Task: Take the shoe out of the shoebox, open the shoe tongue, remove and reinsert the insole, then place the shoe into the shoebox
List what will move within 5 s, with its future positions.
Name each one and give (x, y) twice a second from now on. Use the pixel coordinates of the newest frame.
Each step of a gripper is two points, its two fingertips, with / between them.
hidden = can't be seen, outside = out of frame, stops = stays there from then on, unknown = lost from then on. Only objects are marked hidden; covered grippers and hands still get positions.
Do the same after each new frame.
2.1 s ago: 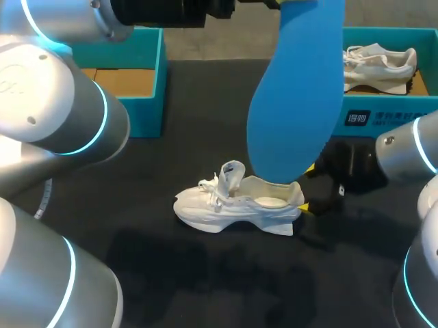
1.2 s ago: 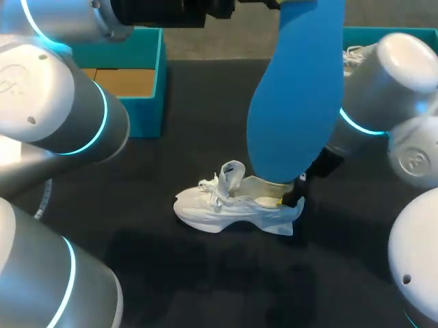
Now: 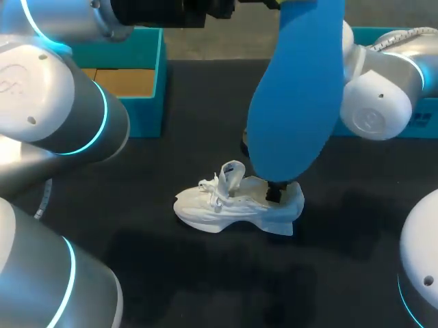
white sneaker: (240, 204) (240, 204) (240, 204) (240, 204) (240, 202) (242, 196) (243, 190) (246, 187) (251, 189) (250, 187) (250, 193)
robot's right gripper: (272, 201)/(279, 170) (266, 190)/(271, 160) (256, 194)/(260, 165) (252, 199)/(257, 171) (256, 197)/(259, 183) (258, 192)/(258, 191) (259, 183)/(260, 183) (269, 188)/(270, 188) (272, 194)/(273, 194) (265, 197)/(266, 197) (263, 204)/(264, 204)

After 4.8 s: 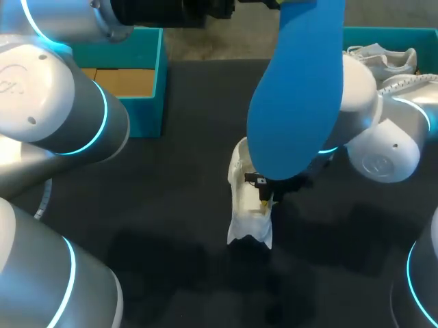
white sneaker: (251, 191) (248, 195) (246, 201) stops
black and blue insole: (300, 79) (300, 79) (300, 79) (300, 79) (300, 79) (300, 79) (300, 79) (300, 79) (300, 79) (300, 79) (293, 50)
robot's right gripper: (264, 202)/(266, 202) (262, 206)/(263, 206) (260, 211)/(261, 211) (253, 207)/(268, 209) (242, 188)/(277, 194) (263, 171)/(293, 180) (277, 164)/(299, 177) (282, 150)/(296, 171) (286, 143)/(297, 167) (285, 136)/(292, 161) (284, 136)/(291, 161)

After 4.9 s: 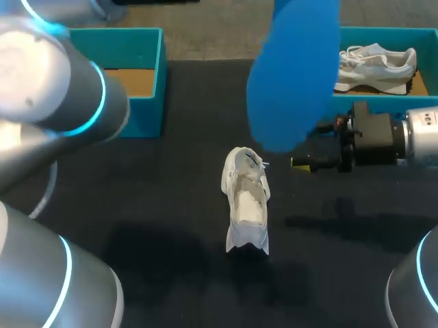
black and blue insole: (298, 58) (272, 17) (255, 14) (253, 20) (244, 46) (236, 70) (230, 89) (218, 113) (198, 128) (187, 135) (178, 141)
robot's left gripper: outside outside outside (266, 9)/(265, 14) (248, 46)/(247, 50) (240, 72)/(240, 75) (236, 94)/(236, 97) (221, 126)/(221, 128) (201, 144)/(201, 145) (184, 150)/(184, 151) (179, 152)/(179, 153)

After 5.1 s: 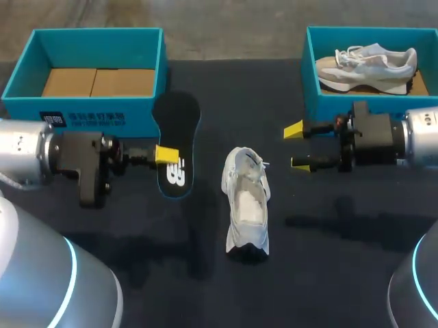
black and blue insole: (176, 142) (184, 143) stops
robot's left gripper: (177, 157)/(178, 158) (184, 165)/(184, 165) (184, 161)/(184, 161) stops
robot's right gripper: (284, 136)/(291, 161) (284, 136)/(291, 161) (284, 136)/(291, 161) (303, 112)/(308, 137) (296, 101)/(301, 128) (261, 101)/(268, 129) (259, 99)/(265, 128) (233, 97)/(242, 129) (213, 94)/(222, 127) (196, 99)/(203, 122) (188, 105)/(193, 119)

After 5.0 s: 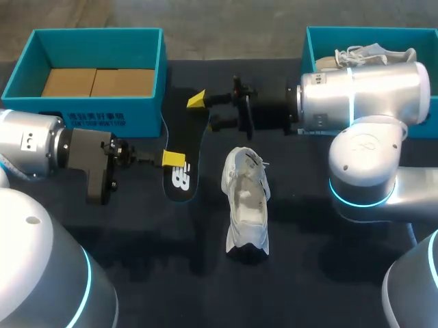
black and blue insole: (185, 141) (185, 140) (184, 138) (185, 138) (185, 138) (185, 138) (188, 142) (191, 147) (194, 151) (196, 154) (198, 158)
robot's left gripper: (184, 161)/(184, 161) (184, 161)/(183, 161) (183, 161)/(183, 161) (183, 161)/(183, 161) (184, 161)/(184, 161) (182, 154)/(183, 157) (162, 144)/(163, 153) (138, 134)/(131, 148) (132, 99)/(115, 117) (140, 90)/(119, 104) (172, 77)/(137, 87)
robot's right gripper: (188, 105)/(193, 119) (185, 103)/(189, 112) (187, 102)/(189, 107) (192, 103)/(193, 105) (193, 103)/(193, 105) (193, 103)/(193, 105) (195, 106)/(195, 108) (200, 114)/(201, 115) (202, 118)/(202, 120) (202, 120)/(203, 122) (206, 126)/(207, 127)

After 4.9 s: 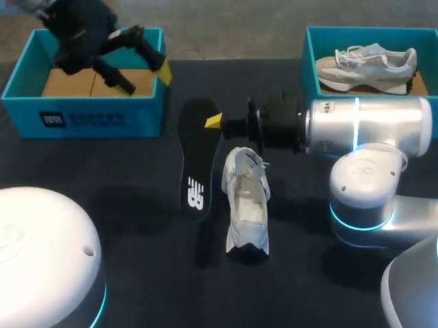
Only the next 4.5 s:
robot's left gripper: (166, 81)/(134, 93) (191, 72)/(151, 81) (212, 71)/(169, 82) (226, 79)/(182, 88) (208, 74)/(168, 87) (168, 88)/(140, 106) (150, 97)/(135, 116) (150, 98)/(150, 116) (148, 101)/(151, 122) (161, 116)/(167, 137)

